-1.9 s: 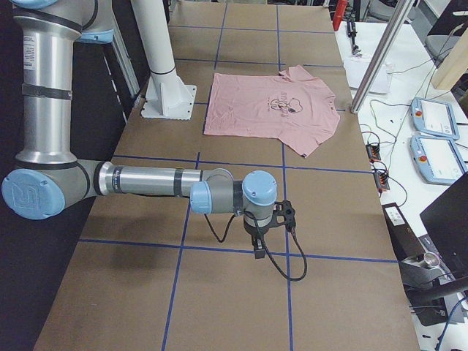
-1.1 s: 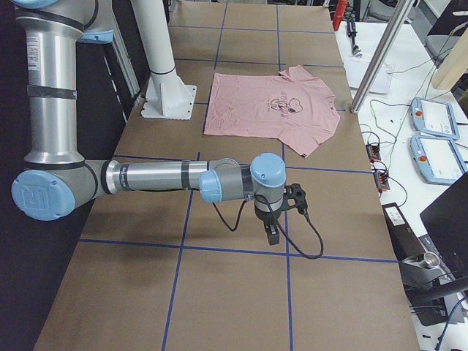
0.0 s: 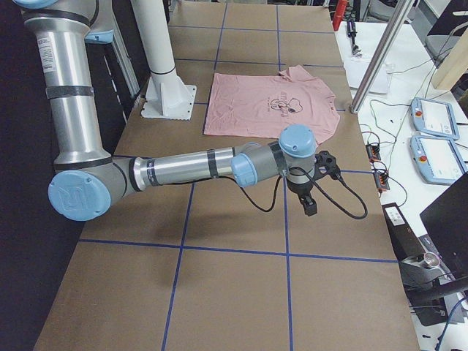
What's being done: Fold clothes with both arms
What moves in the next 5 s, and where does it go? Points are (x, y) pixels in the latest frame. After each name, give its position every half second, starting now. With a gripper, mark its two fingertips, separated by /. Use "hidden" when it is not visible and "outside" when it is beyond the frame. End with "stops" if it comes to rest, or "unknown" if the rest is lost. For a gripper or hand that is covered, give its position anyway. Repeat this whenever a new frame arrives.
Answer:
robot's left gripper: outside outside outside/(282, 3) stops
robot's right gripper: (298, 186)/(309, 208) (309, 153)/(316, 172) (315, 141)/(318, 156) (312, 143)/(313, 154) (308, 147)/(308, 156) (307, 149)/(307, 157) (305, 151)/(306, 159) (305, 153)/(305, 159) (306, 154)/(306, 155) (310, 136)/(310, 136) (303, 114)/(303, 114)

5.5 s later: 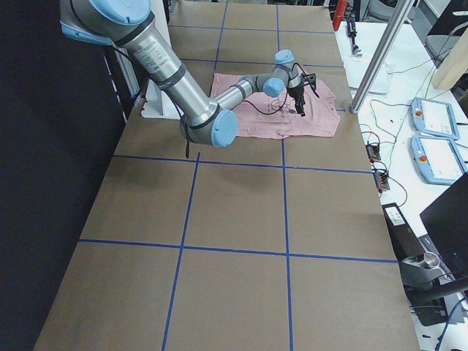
robot's left gripper: outside/(282, 4) (289, 13)/(283, 18) (295, 32)/(293, 37) (303, 50)/(303, 55) (301, 61)/(301, 66) (300, 65)/(300, 69) (299, 67)/(299, 70) (298, 69)/(298, 70) (300, 68)/(300, 68) (301, 72)/(301, 72) (299, 81)/(299, 81)
robot's right gripper: (304, 106)/(303, 116) (320, 117)/(325, 132) (327, 148)/(336, 167) (324, 157)/(334, 177) (321, 159)/(331, 178) stops

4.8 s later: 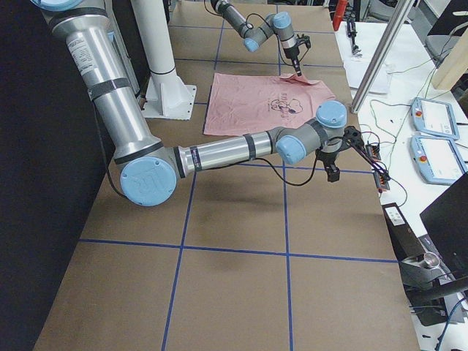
robot's left gripper: (299, 78)/(299, 78) (298, 80)/(299, 84) (287, 69)/(286, 76) (258, 70)/(255, 75) (233, 70)/(231, 75) (223, 70)/(222, 75) (218, 72)/(217, 76) (217, 74)/(216, 77) (216, 75)/(216, 78) stops
robot's right gripper: (321, 160)/(330, 179) (319, 158)/(329, 178) (295, 135)/(299, 153) (254, 118)/(253, 134) (226, 118)/(223, 132) (218, 119)/(213, 132) (218, 118)/(214, 132) (218, 118)/(214, 132) (219, 118)/(214, 132) (218, 118)/(214, 133) (215, 122)/(209, 135)

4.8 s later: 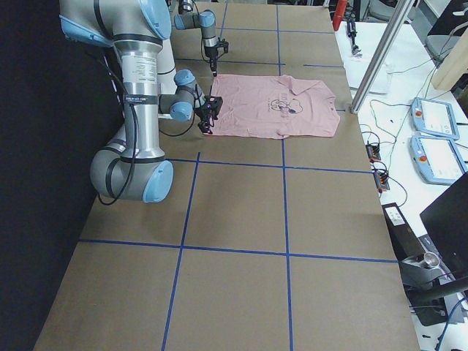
pink t-shirt: (271, 107) (271, 107) (271, 107) (271, 107) (272, 106) (272, 106) (260, 103) (267, 105) (275, 107) (282, 109) (284, 109)
robot's left gripper: (215, 78)/(215, 78) (215, 79)/(215, 79) (215, 79)/(215, 80) (215, 80)/(215, 80) (215, 80)/(215, 80) (214, 75)/(214, 76) (212, 52)/(212, 52) (229, 42)/(229, 42) (264, 45)/(264, 46) (289, 58)/(289, 58) (300, 69)/(300, 69)
robot's right gripper: (217, 120)/(211, 134) (212, 125)/(206, 135) (211, 126)/(206, 135) (211, 128)/(206, 136) (209, 132)/(208, 133) (208, 121)/(208, 121) (202, 100)/(202, 100) (218, 90)/(217, 90) (262, 100)/(262, 100) (295, 116)/(295, 116) (310, 128)/(310, 128)

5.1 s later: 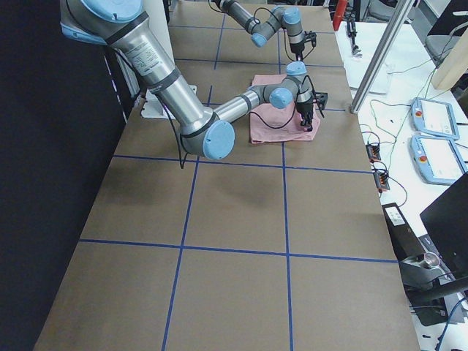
robot's left gripper: (301, 70)/(301, 70) (302, 72)/(302, 73) (300, 67)/(299, 72) (283, 64)/(281, 72) (264, 78)/(263, 82) (258, 79)/(257, 83) (255, 77)/(255, 80) (252, 80)/(252, 82) (252, 81)/(252, 81) (266, 72)/(266, 72) (296, 62)/(296, 62)
robot's right gripper: (310, 130)/(310, 130) (310, 133)/(310, 133) (310, 127)/(308, 136) (301, 124)/(299, 137) (298, 123)/(297, 137) stops

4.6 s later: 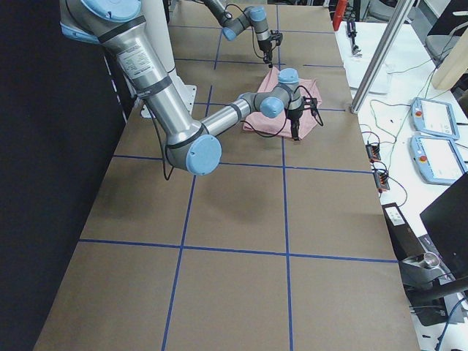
pink t-shirt: (283, 107) (289, 102) (296, 98) (302, 93) stops
robot's left gripper: (269, 70)/(269, 70) (299, 62)/(299, 62) (318, 57)/(318, 58) (317, 49)/(314, 58) (315, 48)/(311, 58) stops
robot's right gripper: (297, 126)/(297, 140) (298, 126)/(297, 140) (298, 126)/(297, 139) (300, 111)/(296, 122) (299, 106)/(295, 114) (296, 111)/(293, 118) (294, 113)/(292, 119) (293, 114)/(291, 120) (292, 115)/(290, 120) (292, 117)/(291, 119) (291, 113)/(291, 114)

